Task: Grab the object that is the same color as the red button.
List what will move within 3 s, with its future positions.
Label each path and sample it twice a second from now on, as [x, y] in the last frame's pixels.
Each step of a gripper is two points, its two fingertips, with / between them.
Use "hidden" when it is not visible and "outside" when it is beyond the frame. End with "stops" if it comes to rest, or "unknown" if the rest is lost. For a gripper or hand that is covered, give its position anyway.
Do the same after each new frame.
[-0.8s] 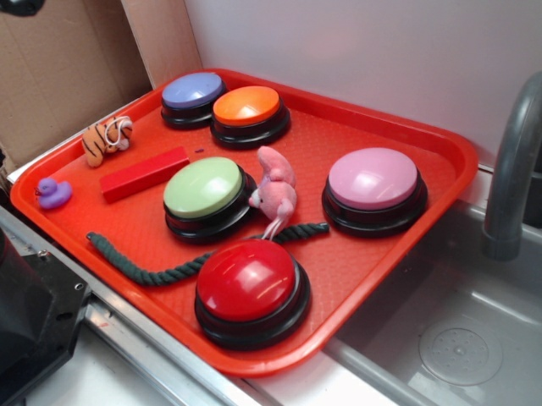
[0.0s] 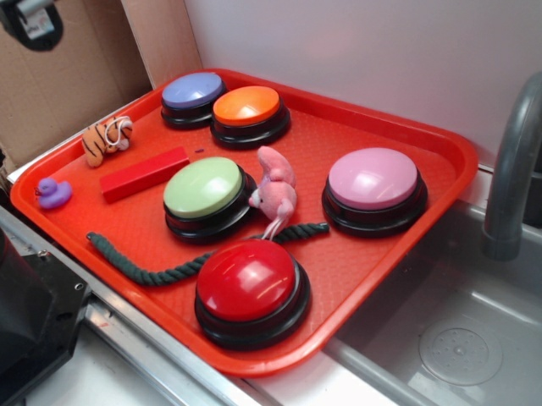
robot's right gripper: [27, 25]/[55, 46] [81, 70]/[93, 99] [111, 121]/[125, 153] [135, 155]/[144, 190] [138, 168]/[147, 200] [139, 173]/[146, 197] [120, 151]/[134, 170]

